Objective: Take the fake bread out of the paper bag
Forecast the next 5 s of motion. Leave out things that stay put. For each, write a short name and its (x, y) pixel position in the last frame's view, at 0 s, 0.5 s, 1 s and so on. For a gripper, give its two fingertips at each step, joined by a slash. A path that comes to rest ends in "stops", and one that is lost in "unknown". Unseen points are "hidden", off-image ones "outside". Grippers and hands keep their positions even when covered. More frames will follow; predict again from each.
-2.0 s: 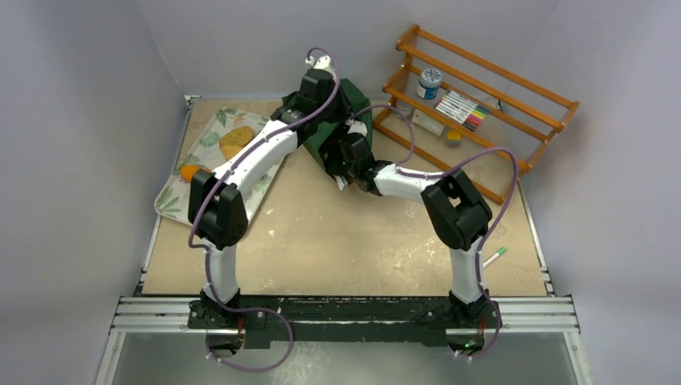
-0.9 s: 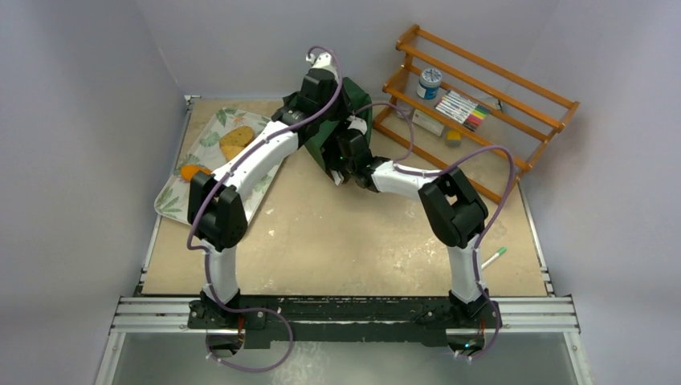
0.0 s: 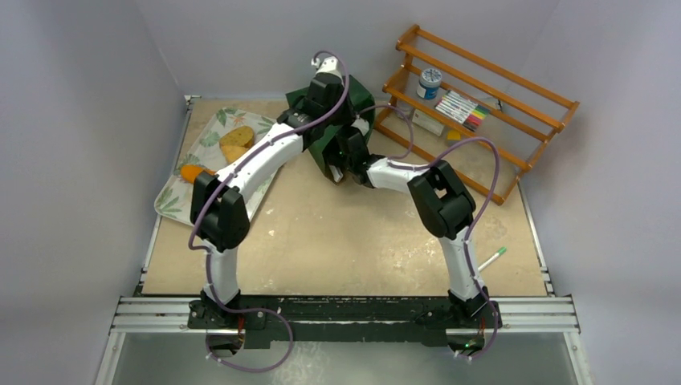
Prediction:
green paper bag: (334, 123) (337, 123) (353, 121) (347, 125) (337, 125) (333, 124) stops
metal tongs: (329, 146) (329, 146) (345, 147) (348, 153) (338, 148) (333, 143) (329, 142) stops
robot's right gripper: (322, 148)/(332, 152) (326, 150)/(327, 150) (343, 150)/(345, 151) (345, 156)/(347, 157) (333, 156)/(337, 158) (327, 149)/(333, 151) (323, 144)/(332, 149) (320, 142)/(331, 147) (319, 142)/(331, 147) stops

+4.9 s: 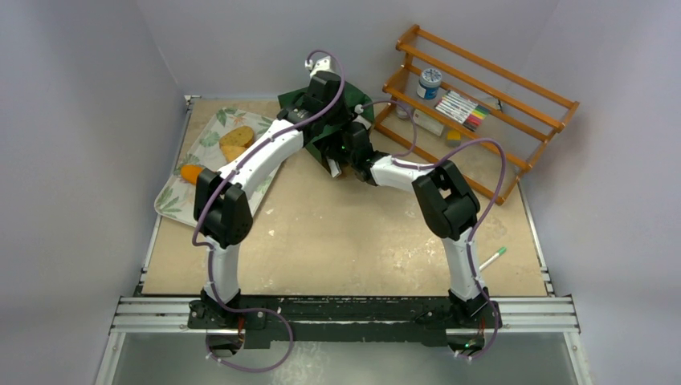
green paper bag: (329, 123) (324, 123) (323, 123) (331, 127) (336, 131) (342, 137) (346, 146) stops
metal tongs: (327, 140) (320, 134) (318, 136) (330, 149) (337, 160) (342, 171) (347, 194) (347, 194) (346, 192) (344, 189) (348, 194)
robot's left gripper: (353, 114)/(353, 114) (349, 110)/(349, 110) (347, 107)/(347, 107) (358, 120)/(358, 120) (363, 127)/(363, 127) (350, 124)/(366, 115) (298, 118)/(311, 102) (284, 134)/(296, 117) (290, 128)/(300, 111) (299, 117)/(299, 117) (302, 117)/(302, 117)
robot's right gripper: (314, 143)/(329, 149) (308, 136)/(322, 142) (313, 137)/(313, 137) (328, 156)/(329, 156) (335, 165)/(338, 166) (339, 176)/(342, 177) (347, 197)/(350, 197) (347, 197)/(350, 198) (345, 197)/(348, 198) (342, 195)/(345, 195) (347, 199)/(350, 200)

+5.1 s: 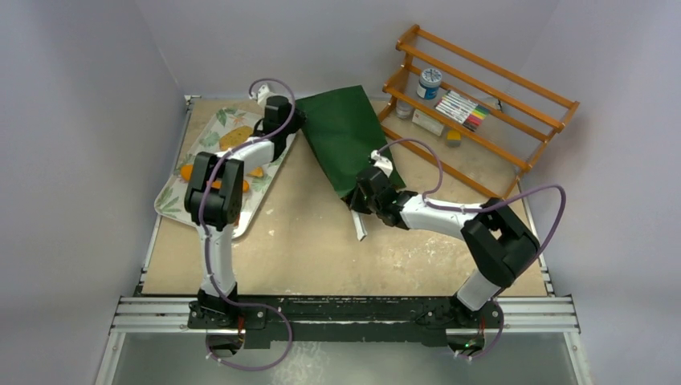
metal tongs: (349, 196) (357, 200) (365, 203) (371, 208) (372, 213) stops
robot's left gripper: (305, 113)/(305, 113) (315, 96)/(315, 96) (311, 110)/(311, 110) (306, 115)/(306, 115) (304, 105)/(304, 105) (309, 105)/(309, 105) (319, 85)/(319, 85) (327, 94)/(327, 94) (332, 103)/(332, 103) (324, 107)/(324, 107) (322, 111)/(322, 111)
robot's right gripper: (350, 201)/(352, 202) (356, 206)/(359, 207) (361, 209)/(364, 210) (370, 210)/(374, 211) (372, 213)/(376, 214) (368, 219)/(373, 220) stops

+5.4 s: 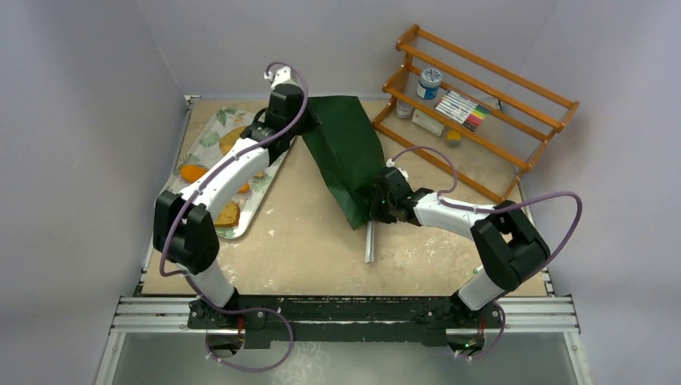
green paper bag: (347, 157) (349, 156) (343, 152) (344, 146) (352, 144) (354, 145) (355, 145) (356, 146) (359, 148) stops
metal tongs: (372, 214) (372, 214) (371, 212) (371, 212) (374, 214) (373, 218) (369, 223) (365, 228) (363, 228) stops
robot's left gripper: (318, 117)/(318, 117) (319, 115)/(319, 115) (311, 120)/(311, 120) (299, 102)/(299, 102) (306, 113)/(306, 113) (307, 117)/(307, 117) (307, 116)/(307, 116) (310, 116)/(310, 116) (316, 116)/(316, 116) stops
robot's right gripper: (367, 216)/(371, 217) (367, 216)/(370, 217) (366, 215)/(370, 216) (364, 204)/(367, 205) (370, 211)/(375, 213) (373, 220)/(383, 222) (372, 223)/(384, 226) (358, 228)/(371, 230) stops

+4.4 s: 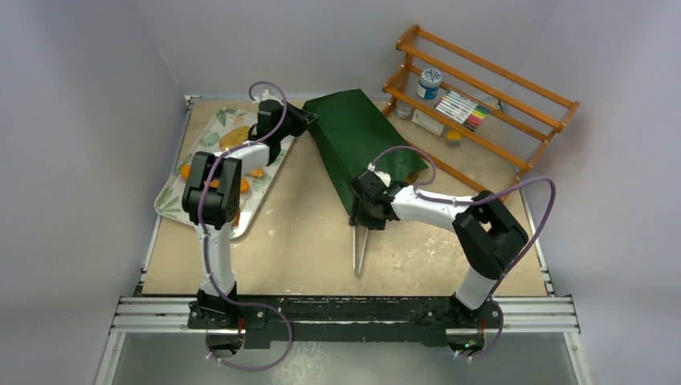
green paper bag: (361, 150) (360, 150) (360, 148) (360, 144) (359, 140) (358, 139) (357, 141) (355, 142) (352, 142) stops
metal tongs: (361, 228) (361, 225) (363, 218) (370, 216) (383, 226) (387, 244) (386, 263) (371, 255) (343, 225) (314, 195) (294, 180)
fake bread piece: hidden hidden hidden hidden hidden (394, 188) (385, 201) (363, 193) (330, 169) (297, 145) (274, 136)
robot's left gripper: (317, 116)/(317, 116) (317, 117)/(317, 117) (315, 119)/(315, 119) (313, 118)/(313, 118) (313, 105)/(313, 105) (312, 104)/(312, 104) (322, 110)/(325, 103) (310, 113)/(319, 100) (237, 87)/(248, 69) (216, 123)/(229, 104) (216, 134)/(228, 115)
robot's right gripper: (352, 225)/(367, 228) (352, 229)/(366, 233) (360, 216)/(373, 221) (367, 214)/(367, 214) (383, 230)/(384, 231) (386, 241)/(388, 242) (387, 271)/(390, 271) (363, 260)/(367, 260) (303, 216)/(307, 215) (283, 181)/(286, 180) (289, 184)/(294, 183)

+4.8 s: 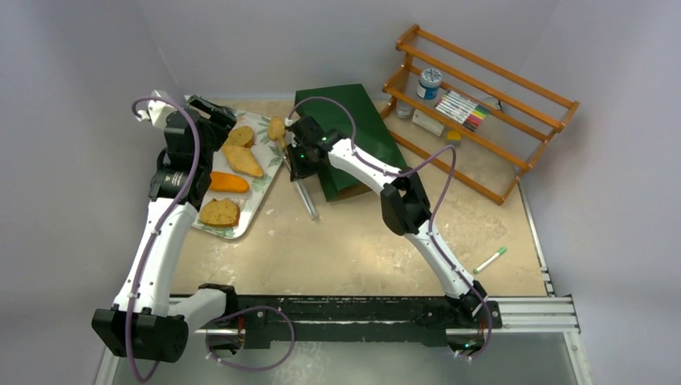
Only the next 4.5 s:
metal tongs: (297, 178) (291, 183) (293, 185) (297, 194) (305, 213) (329, 248) (357, 253) (366, 225) (364, 199) (364, 196)
fake bread piece: (278, 131) (268, 143) (270, 148) stops
robot's left gripper: (214, 129)/(227, 110) (216, 135)/(228, 116) (216, 134)/(228, 115) (217, 135)/(229, 116) (217, 135)/(229, 116) (222, 138)/(233, 120) (225, 141)/(237, 123) (227, 139)/(239, 122) (226, 139)/(239, 123) (222, 146)/(237, 130)
robot's right gripper: (292, 179)/(296, 178) (285, 185)/(293, 183) (286, 188)/(297, 185) (291, 197)/(303, 193) (297, 216)/(306, 212) (325, 252)/(332, 249) (350, 252)/(357, 252) (361, 227)/(368, 227) (359, 199)/(366, 199) (349, 191)/(375, 190)

